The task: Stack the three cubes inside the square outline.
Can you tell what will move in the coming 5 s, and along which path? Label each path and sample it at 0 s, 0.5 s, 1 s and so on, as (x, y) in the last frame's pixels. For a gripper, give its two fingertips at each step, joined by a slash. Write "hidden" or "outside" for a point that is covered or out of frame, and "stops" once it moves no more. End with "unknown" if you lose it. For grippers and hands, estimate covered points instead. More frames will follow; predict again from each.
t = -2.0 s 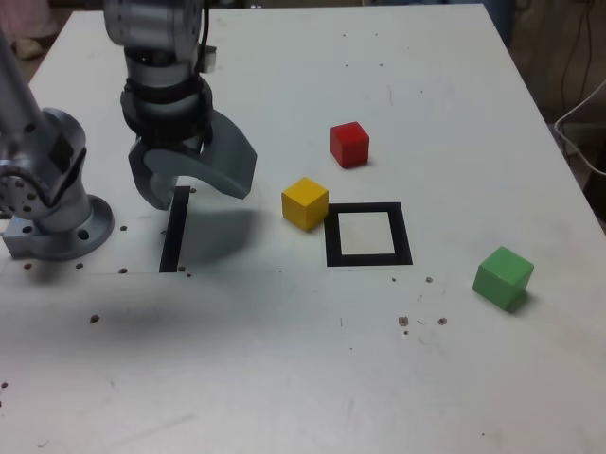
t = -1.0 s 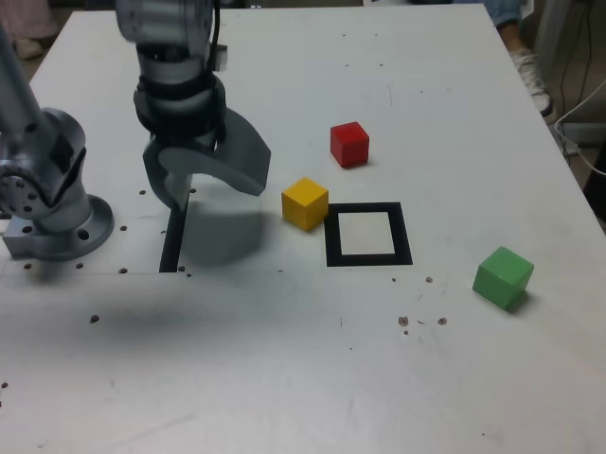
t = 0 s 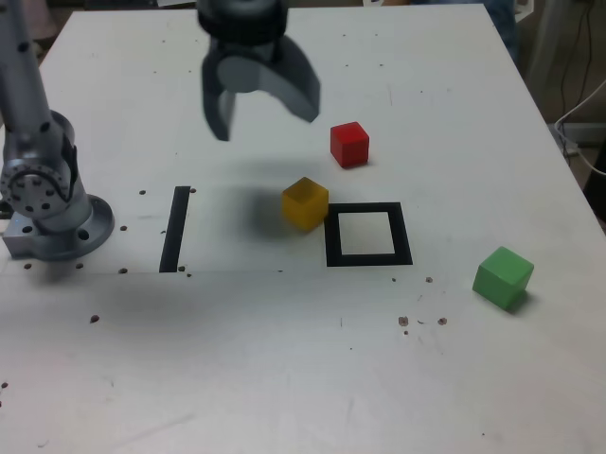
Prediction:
red cube: (349, 145) (349, 145) (349, 145) (349, 145) (349, 145) (346, 145) (343, 152) (346, 166) (357, 198) (363, 223) (368, 228)
gripper: (315, 139)/(234, 128) (357, 126)/(280, 122) (376, 123)/(307, 126) (382, 141)/(324, 142) (356, 149)/(321, 150) (343, 152)/(327, 153) (338, 146)/(325, 146) (353, 155)/(337, 155) (360, 200)/(344, 199) (368, 227)/(349, 225) (407, 235)/(351, 231)

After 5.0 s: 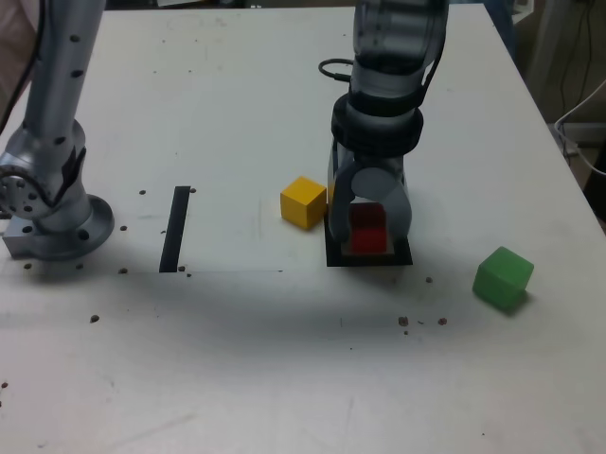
yellow cube: (303, 202) (303, 202) (303, 202) (303, 202) (303, 202) (303, 202) (299, 201) (289, 199) (282, 196) (285, 185) (305, 160)
gripper: (407, 235)/(351, 231) (425, 227)/(343, 221) (389, 172)/(302, 169) (337, 162)/(256, 148) (293, 197)/(228, 155) (308, 221)/(245, 178) (312, 226)/(255, 187) (288, 213)/(258, 192) (275, 203)/(264, 195) (269, 190)/(263, 187) (292, 159)/(285, 157)

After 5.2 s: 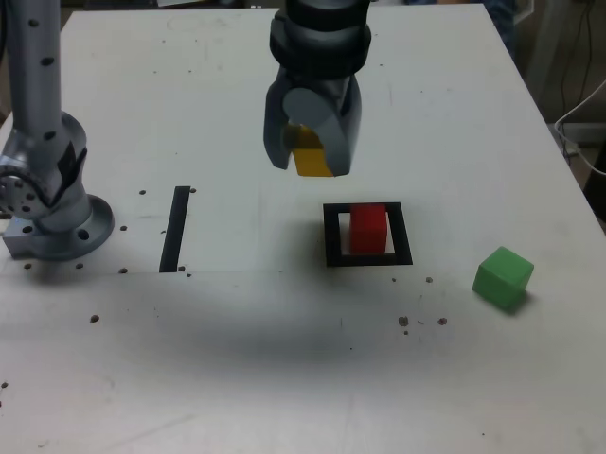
yellow cube: (313, 150) (351, 179) (362, 192) (369, 193) (365, 199) stops
gripper: (307, 160)/(300, 159) (345, 188)/(338, 187) (353, 204)/(344, 202) (363, 203)/(353, 201) (373, 216)/(346, 211) (387, 220)/(347, 212) (420, 219)/(337, 203) (434, 204)/(344, 191) (456, 199)/(362, 172) (499, 250)/(407, 207) (532, 279)/(441, 232)

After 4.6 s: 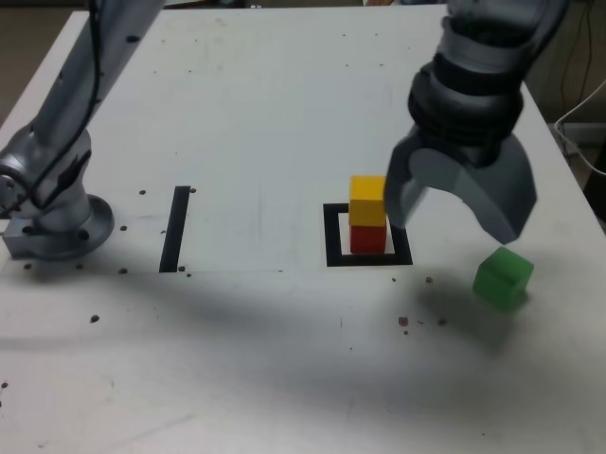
green cube: (503, 278) (503, 278) (503, 278) (503, 278) (501, 278) (484, 272) (438, 201) (380, 157) (367, 165) (365, 166) (365, 171)
gripper: (507, 257)/(415, 213) (532, 288)/(443, 240) (526, 305)/(466, 272) (505, 293)/(474, 276) (495, 278)/(488, 274) (479, 271)/(476, 269) (448, 200)/(444, 199) (366, 156)/(362, 156) (362, 170)/(358, 170) (368, 170)/(356, 168) (419, 183)/(350, 172)

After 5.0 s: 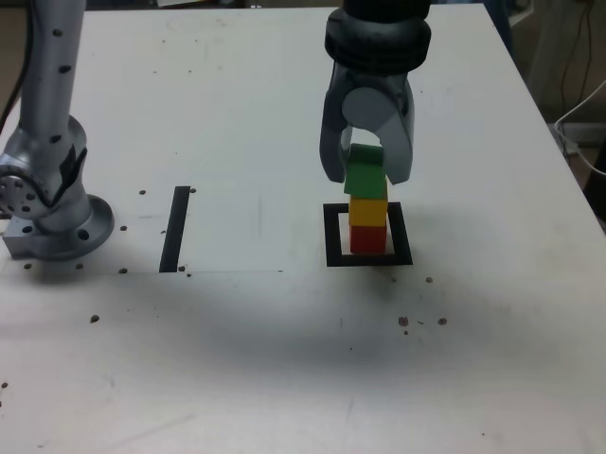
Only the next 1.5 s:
gripper: (419, 183)/(350, 172) (438, 182)/(346, 167) (410, 147)/(313, 138) (323, 153)/(232, 144)

